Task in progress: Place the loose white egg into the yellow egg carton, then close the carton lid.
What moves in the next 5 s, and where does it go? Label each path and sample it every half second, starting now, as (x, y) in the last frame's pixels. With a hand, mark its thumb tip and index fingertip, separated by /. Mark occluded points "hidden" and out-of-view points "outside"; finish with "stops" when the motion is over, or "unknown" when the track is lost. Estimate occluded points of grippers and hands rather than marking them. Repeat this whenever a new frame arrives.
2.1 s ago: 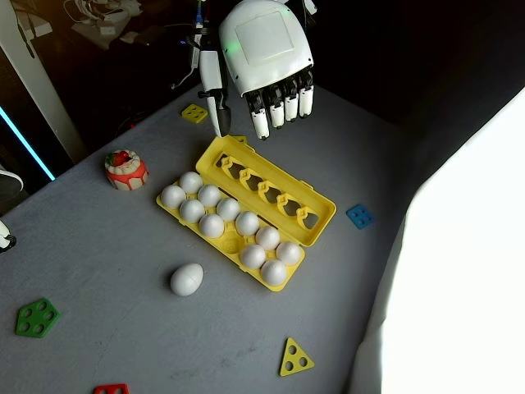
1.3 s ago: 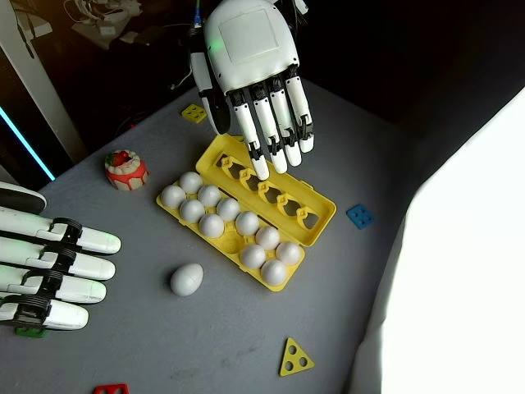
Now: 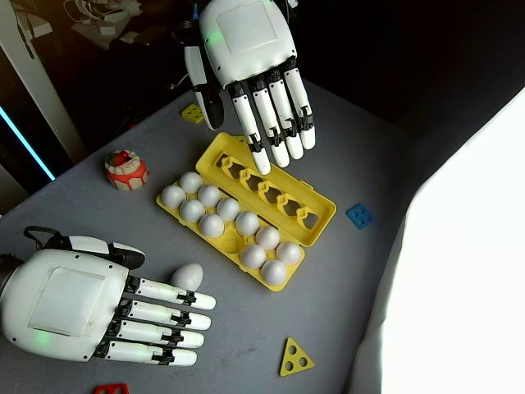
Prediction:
white egg: (187, 279) (187, 279) (187, 279) (187, 279) (187, 279) (187, 279) (188, 278) (192, 275) (199, 267) (214, 241) (223, 231)
left robot hand: (145, 258)/(215, 303) (160, 251)/(227, 293) (175, 255)/(238, 298) (178, 253)/(239, 292) (182, 258)/(239, 296) (182, 261)/(235, 293) (184, 262)/(231, 294) (188, 259)/(230, 289) (195, 252)/(233, 281) (209, 227)/(247, 257) (218, 215)/(252, 248)
right robot hand: (215, 130)/(266, 174) (207, 129)/(257, 175) (213, 126)/(270, 170) (221, 126)/(280, 169) (220, 127)/(278, 170) (219, 130)/(277, 172) (218, 134)/(274, 175) (214, 132)/(271, 173) (212, 131)/(268, 171) (212, 129)/(268, 169) (218, 127)/(275, 167)

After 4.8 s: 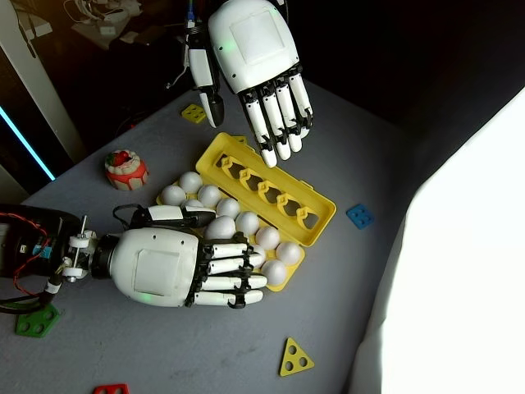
white egg: (219, 231) (228, 231) (236, 224) (237, 220) (240, 220) hidden hidden (232, 240) stops
left robot hand: (215, 216)/(250, 249) (224, 215)/(255, 247) (233, 209)/(262, 241) (234, 204)/(262, 236) (235, 204)/(262, 235) (236, 189)/(290, 245) (224, 183)/(292, 244) (170, 192)/(247, 249) (98, 223)/(168, 289) (43, 251)/(110, 324) (29, 256)/(96, 329)
right robot hand: (216, 127)/(272, 167) (222, 128)/(279, 167) (225, 128)/(282, 166) (226, 127)/(281, 165) (226, 127)/(282, 166) (226, 127)/(282, 165) (226, 127)/(282, 165) (229, 127)/(286, 165) (249, 137)/(294, 162) (261, 149)/(294, 164) (263, 158)/(287, 169)

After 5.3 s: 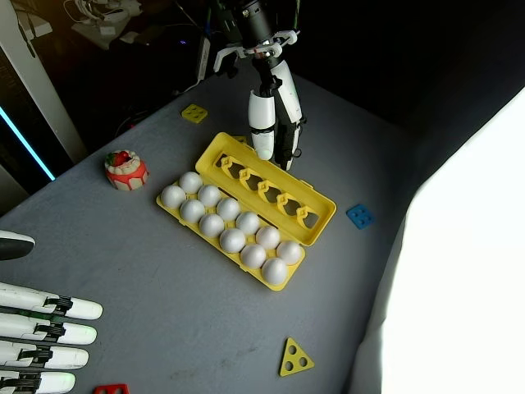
yellow egg carton: (246, 212) (246, 212) (245, 212) (244, 213) (237, 220) (231, 227) stops
left robot hand: (34, 243)/(102, 311) (36, 238)/(103, 305) (36, 238)/(103, 305) (36, 238)/(104, 305) (36, 238)/(104, 305) (37, 237)/(105, 303) (37, 236)/(106, 302) (37, 235)/(106, 301) (38, 235)/(107, 300) (37, 237)/(77, 303) (37, 240)/(49, 296)
right robot hand: (265, 160)/(285, 171) (262, 165)/(281, 172) (258, 168)/(278, 170) (256, 170)/(276, 170) (226, 167)/(256, 186) (170, 167)/(211, 198) (142, 168)/(188, 202) (132, 170)/(181, 205) (122, 172)/(174, 209) (137, 153)/(193, 190) (146, 140)/(199, 160)

